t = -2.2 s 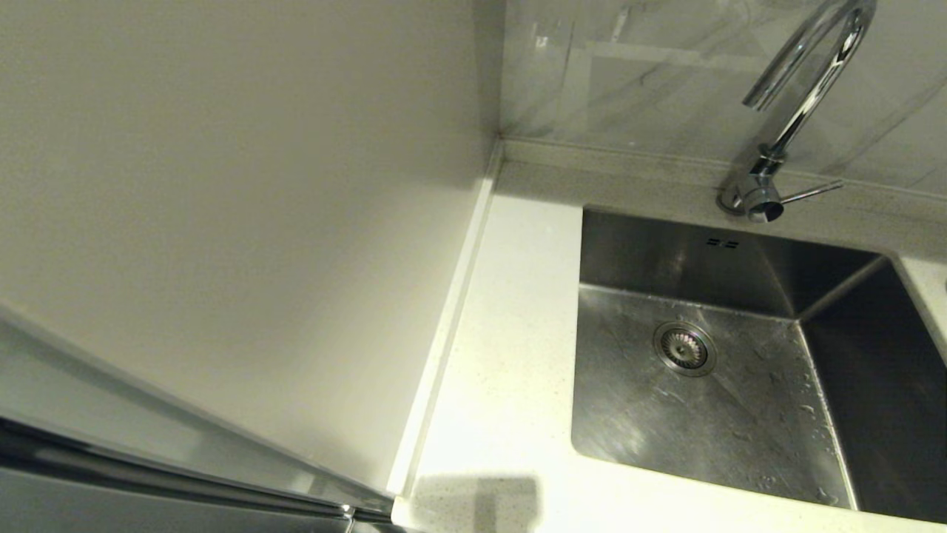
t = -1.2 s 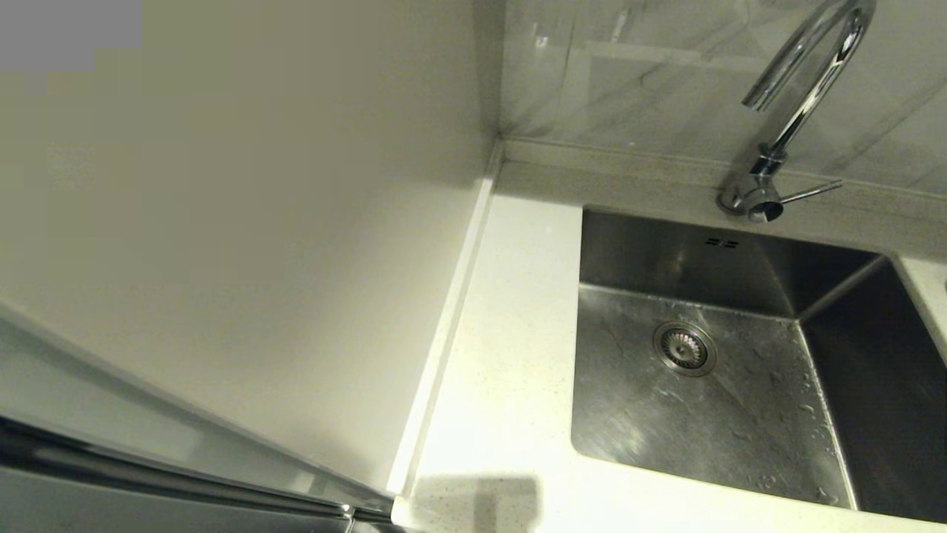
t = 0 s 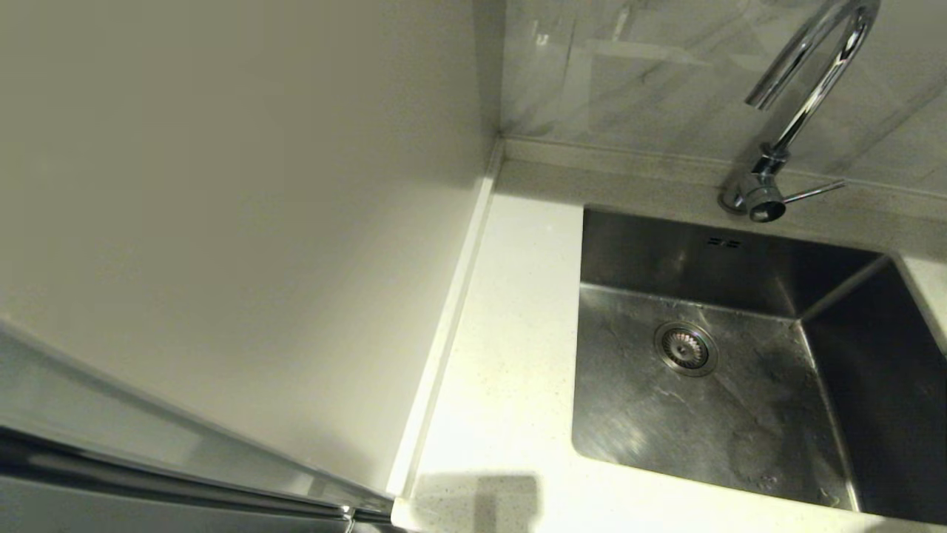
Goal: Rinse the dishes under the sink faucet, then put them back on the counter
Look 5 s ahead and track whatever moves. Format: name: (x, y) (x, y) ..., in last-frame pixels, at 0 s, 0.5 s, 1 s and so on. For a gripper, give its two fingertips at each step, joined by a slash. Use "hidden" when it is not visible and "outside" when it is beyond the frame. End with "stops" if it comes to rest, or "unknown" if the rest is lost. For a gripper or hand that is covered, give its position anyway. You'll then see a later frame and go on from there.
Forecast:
robot's right gripper: outside outside outside outside outside outside outside outside outside outside (890, 280)/(892, 280)

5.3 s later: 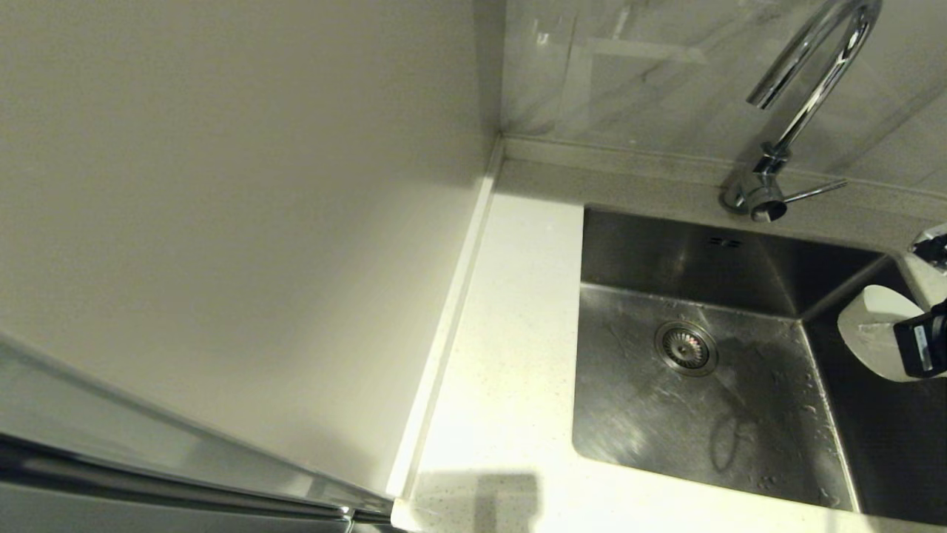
white bowl: (886, 335) (835, 340) (802, 351) (772, 345) (764, 342) stops
robot's right gripper: (862, 331)/(864, 331) (804, 348)/(806, 347) (770, 361)/(771, 360) (744, 352)/(745, 351) (728, 342)/(740, 336) (729, 327)/(769, 312) (829, 266)/(907, 246) outside outside outside outside

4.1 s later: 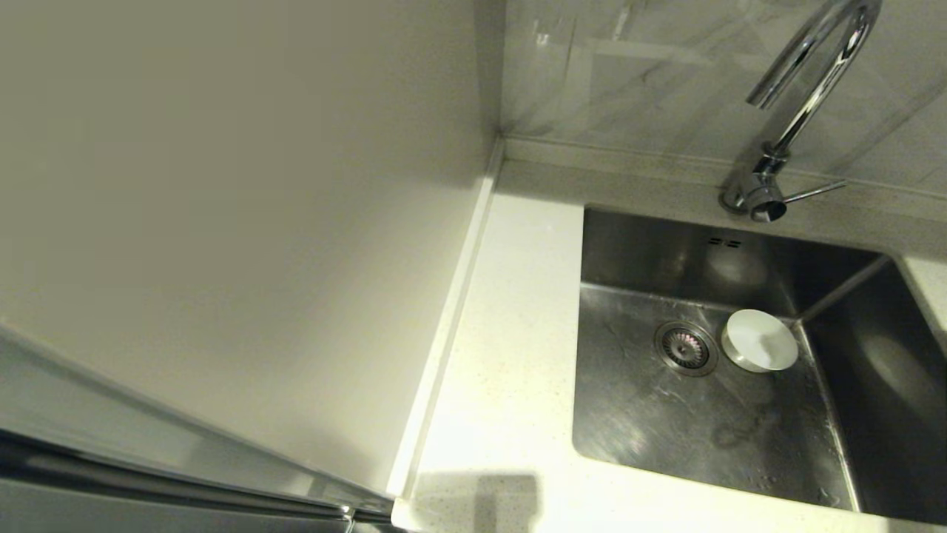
pink bowl: hidden hidden hidden hidden hidden hidden hidden hidden hidden (892, 409) (817, 370)
robot's right gripper: outside outside outside outside outside outside outside outside outside (867, 421)/(869, 420) (768, 385)/(770, 384)

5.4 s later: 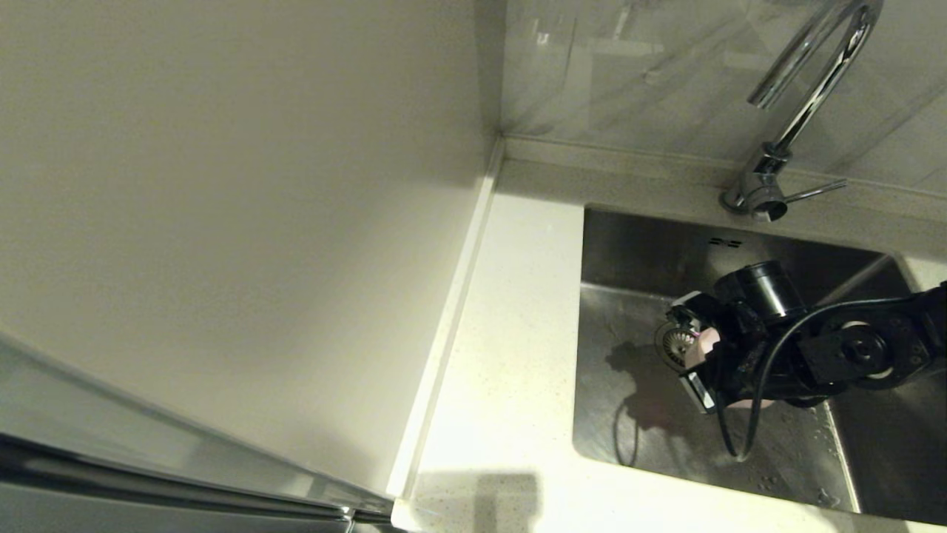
pink bowl: (732, 367) (694, 376) (674, 388) (666, 399) stops
robot's right gripper: (691, 380)/(693, 379) (647, 386)/(649, 384) (637, 404)/(639, 403) (636, 415)/(644, 409) (629, 413)/(661, 391) (693, 381)/(748, 354) (937, 364)/outside outside outside outside outside

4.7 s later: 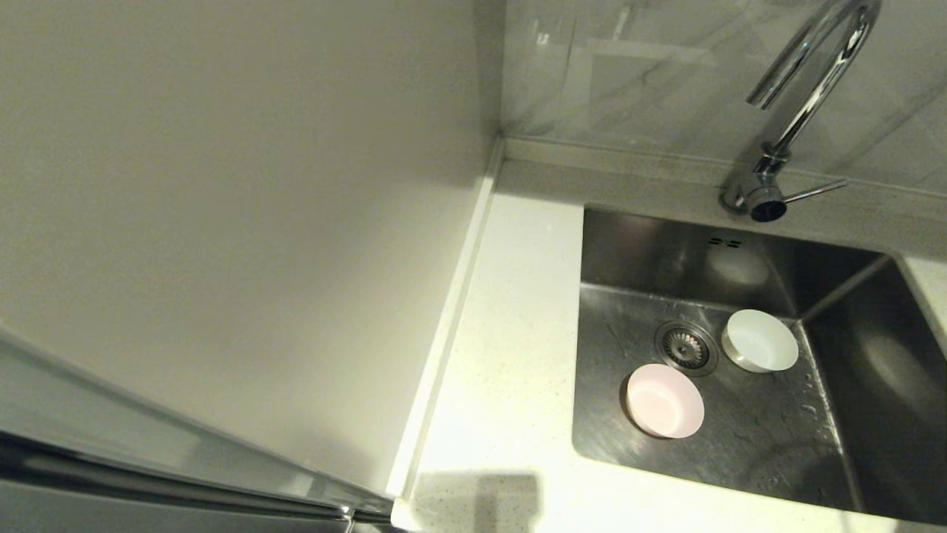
robot's right gripper: outside outside outside outside outside outside outside outside outside outside (895, 422)/(897, 422)

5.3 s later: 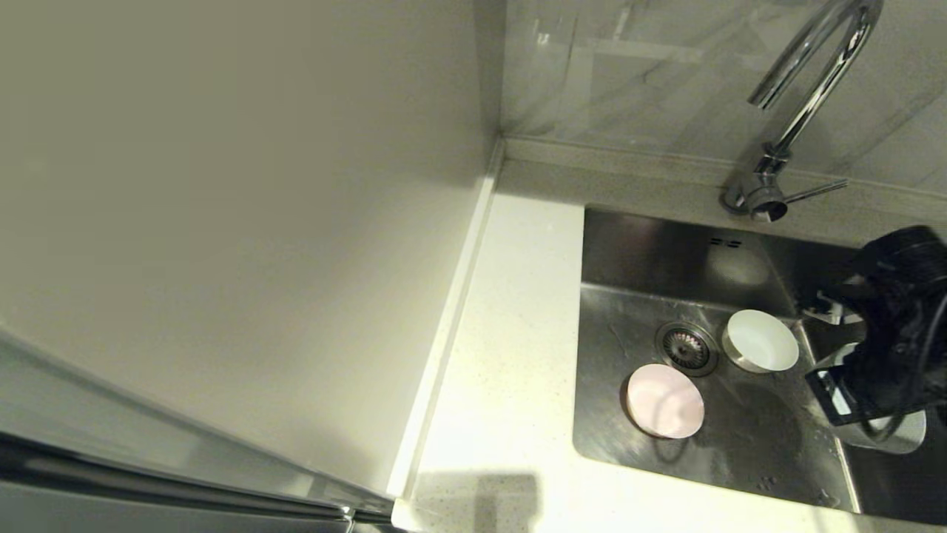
light blue bowl: (869, 400) (814, 432) (758, 388) (748, 386) (743, 389) (735, 392) stops
robot's right gripper: (818, 408)/(821, 408) (766, 439)/(768, 439) (714, 411)/(716, 410) (703, 396)/(705, 396) (700, 393)/(706, 392) (692, 376)/(733, 372) (727, 333)/(789, 332) (876, 330)/outside outside outside (902, 159)/(904, 159)

